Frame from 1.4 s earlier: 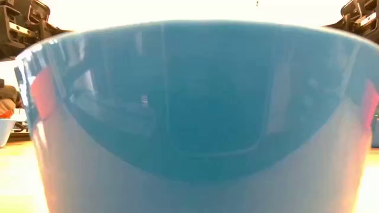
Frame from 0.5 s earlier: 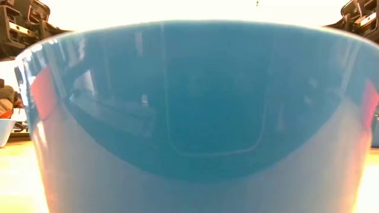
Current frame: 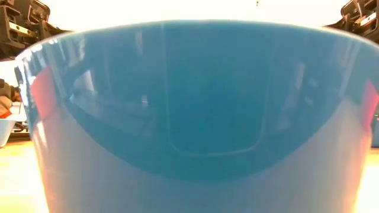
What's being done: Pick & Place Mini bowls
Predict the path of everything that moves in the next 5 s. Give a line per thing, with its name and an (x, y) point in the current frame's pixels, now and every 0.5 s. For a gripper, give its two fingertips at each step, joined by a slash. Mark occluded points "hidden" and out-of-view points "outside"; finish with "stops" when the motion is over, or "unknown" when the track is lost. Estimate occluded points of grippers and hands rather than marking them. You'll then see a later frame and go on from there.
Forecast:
right gripper: (314, 29)/(321, 29) (314, 32)/(321, 32) (314, 34)/(321, 35) (314, 37)/(321, 38) (302, 31)/(309, 31) (290, 25)/(297, 25) (281, 31)/(289, 33) (277, 48)/(287, 51) (274, 69)/(290, 72) (275, 87)/(295, 90) (274, 106)/(294, 109)

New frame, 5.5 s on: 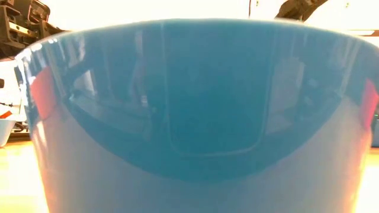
right gripper: (269, 121)/(287, 124) (269, 126)/(283, 128) (269, 130)/(279, 132) (269, 131)/(277, 132) (268, 127)/(275, 128) (262, 119)/(269, 121) (251, 113)/(258, 115) (240, 107)/(248, 109) (233, 105)/(241, 107) (232, 109)/(240, 111) (231, 114)/(238, 115)

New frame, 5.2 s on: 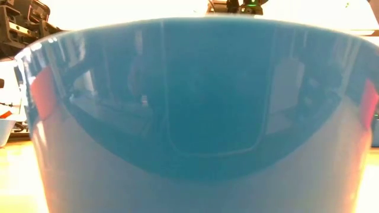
left gripper: (80, 33)/(74, 33) (80, 33)/(74, 33) (80, 33)/(74, 33) (80, 33)/(74, 33) (80, 33)/(74, 33) (80, 33)/(74, 33) (80, 33)/(74, 33) (81, 33)/(75, 33) (87, 38)/(79, 38) (93, 56)/(85, 58) (102, 71)/(89, 75)
right gripper: (231, 115)/(238, 117) (231, 115)/(238, 117) (230, 115)/(240, 117) (227, 115)/(244, 117) (223, 92)/(239, 94) (221, 64)/(236, 66) (230, 22)/(237, 23) (239, 8)/(242, 10) (246, 6)/(248, 7) (245, 4)/(247, 5) (245, 2)/(247, 4)

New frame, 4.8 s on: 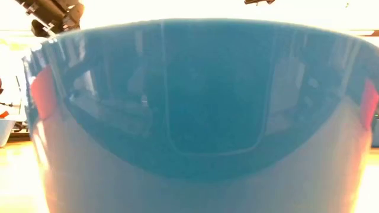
left gripper: (98, 64)/(88, 66) (110, 83)/(92, 88) (115, 98)/(92, 104) (118, 118)/(98, 123) (118, 126)/(103, 129) (118, 130)/(108, 133) (119, 126)/(112, 129) (125, 116)/(118, 119) (138, 104)/(131, 106) (158, 98)/(150, 99) (173, 98)/(166, 99)

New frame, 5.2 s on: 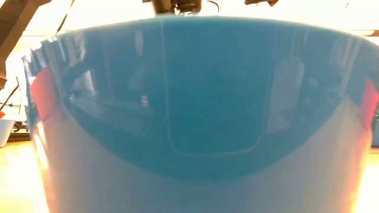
left gripper: (178, 98)/(171, 99) (179, 109)/(172, 111) (179, 115)/(172, 117) (182, 115)/(169, 117) (185, 109)/(168, 111) (185, 99)/(167, 101) (180, 89)/(162, 91) (176, 79)/(158, 81) (166, 70)/(148, 73) (155, 62)/(138, 65) (128, 65)/(110, 68)
right gripper: (245, 3)/(247, 4) (245, 3)/(247, 4) (245, 3)/(247, 4) (245, 3)/(247, 4) (245, 3)/(247, 4) (245, 3)/(247, 4) (245, 3)/(247, 4) (245, 3)/(247, 4) (248, 6)/(250, 8) (252, 11)/(255, 13) (262, 27)/(266, 29)

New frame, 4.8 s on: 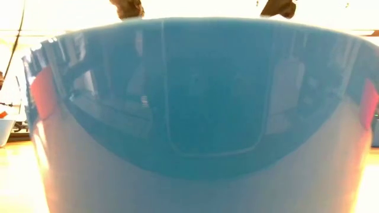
left gripper: (142, 59)/(124, 62) (107, 74)/(89, 77) (67, 94)/(47, 97) (45, 109)/(21, 106) (41, 117)/(17, 115) (38, 122)/(17, 121) (34, 127)/(17, 126) (28, 128)/(17, 128) (23, 128)/(17, 128) (24, 129)/(18, 128) (29, 130)/(17, 129)
right gripper: (258, 19)/(261, 21) (269, 38)/(275, 40) (266, 40)/(272, 42) (264, 40)/(270, 42) (262, 40)/(268, 42) (260, 40)/(266, 42) (259, 40)/(265, 42) stops

